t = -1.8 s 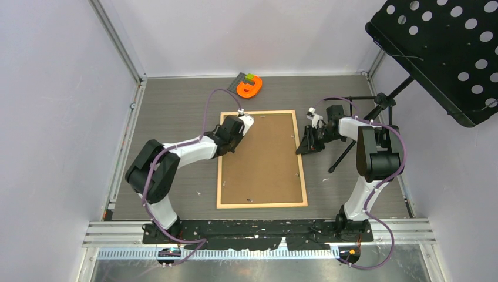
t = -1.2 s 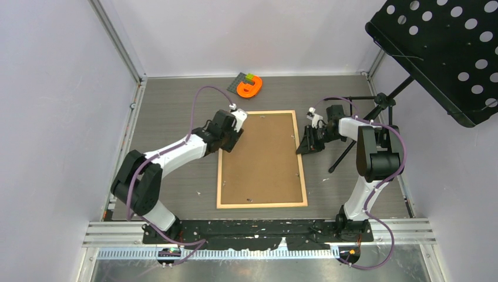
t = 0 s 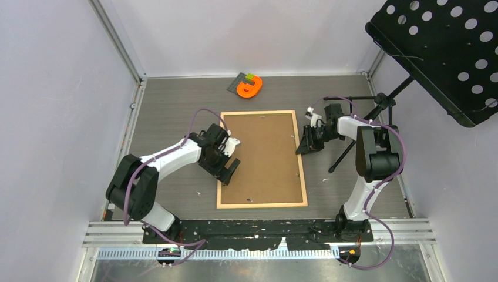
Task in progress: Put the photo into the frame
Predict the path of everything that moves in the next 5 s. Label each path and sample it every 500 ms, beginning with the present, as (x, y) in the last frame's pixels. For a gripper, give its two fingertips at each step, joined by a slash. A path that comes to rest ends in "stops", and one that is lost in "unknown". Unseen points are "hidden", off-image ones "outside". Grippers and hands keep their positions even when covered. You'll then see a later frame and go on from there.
robot's left gripper: (213, 172)/(228, 183) (213, 173)/(228, 184) (217, 168)/(232, 178) (219, 168)/(234, 176) (220, 168)/(233, 176) (219, 169)/(232, 177) (219, 169)/(231, 176) (220, 169)/(229, 176) stops
robot's right gripper: (297, 153)/(300, 153) (297, 146)/(299, 146) (298, 141)/(301, 141) stops

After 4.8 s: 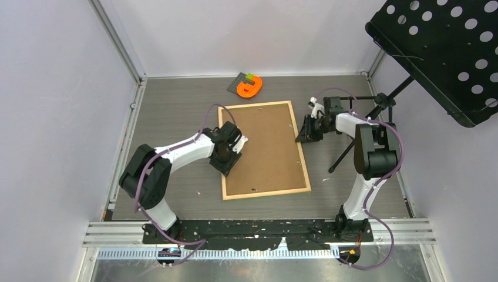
wooden picture frame: (261, 150) (260, 150) (260, 150) (260, 150) (261, 149) (262, 165) stops
robot's left gripper: (221, 171)/(227, 175) (216, 162)/(227, 169) (204, 142)/(219, 147) (199, 138)/(215, 143) (199, 140)/(214, 146) (207, 137)/(217, 151) (228, 158)/(227, 177) (229, 167)/(225, 181) (227, 175)/(223, 186) (225, 177)/(223, 184) (226, 179)/(224, 184)
robot's right gripper: (296, 141)/(299, 142) (296, 141)/(299, 141) (295, 141)/(298, 141) (293, 138)/(297, 138) (294, 133)/(295, 133) (285, 136)/(286, 134) (282, 134)/(283, 133) stops

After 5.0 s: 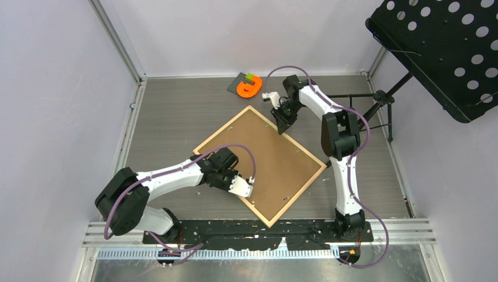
wooden picture frame: (260, 163) (260, 163) (260, 163) (254, 163) (251, 166) stops
robot's left gripper: (226, 179)/(224, 184) (225, 171)/(221, 187) (202, 127)/(214, 146) (196, 131)/(214, 138) (198, 136)/(215, 142) (198, 145)/(212, 151) (198, 145)/(211, 150) (200, 143)/(212, 148) (203, 142)/(212, 146) stops
robot's right gripper: (280, 133)/(281, 132) (280, 133)/(281, 132) (280, 133)/(281, 132) (271, 131)/(271, 129) (259, 134)/(260, 132) stops

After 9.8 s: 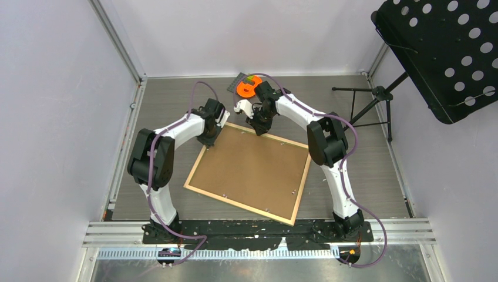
robot's left gripper: (206, 144)/(208, 145) (205, 144)/(209, 146) (207, 144)/(211, 146) (205, 143)/(210, 145) (203, 142)/(214, 149) (204, 144)/(218, 150) (209, 148)/(220, 151) (211, 147)/(219, 149) (212, 146)/(217, 148) (213, 147)/(216, 147) (207, 147)/(220, 150)
robot's right gripper: (258, 135)/(258, 132) (258, 135)/(258, 132) (258, 135)/(258, 132) (258, 135)/(258, 132) (258, 134)/(259, 132) (262, 133)/(262, 131) (265, 134)/(265, 132) (270, 136)/(269, 136) stops

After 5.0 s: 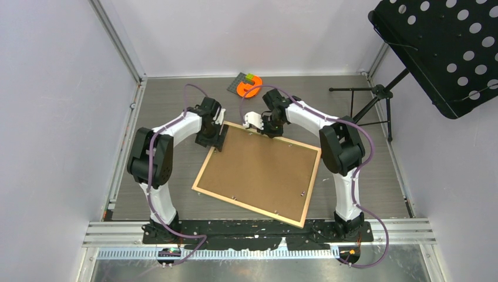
wooden picture frame: (260, 171) (260, 171) (260, 171) (260, 171) (260, 171) (258, 171) (252, 171) (239, 170) stops
robot's left gripper: (207, 146)/(221, 149) (196, 141)/(212, 144) (190, 143)/(206, 146) (191, 145)/(207, 147) (191, 146)/(207, 148) (191, 146)/(206, 148) (182, 147)/(199, 148) (176, 154)/(195, 153) stops
robot's right gripper: (271, 137)/(271, 137) (262, 128)/(262, 128) (261, 135)/(262, 129) (269, 135)/(270, 132) (269, 136)/(271, 131) (270, 138)/(271, 135) (259, 135)/(259, 132) (236, 135)/(236, 128) (252, 132)/(259, 119) (279, 167)/(289, 155) (281, 167)/(290, 160)

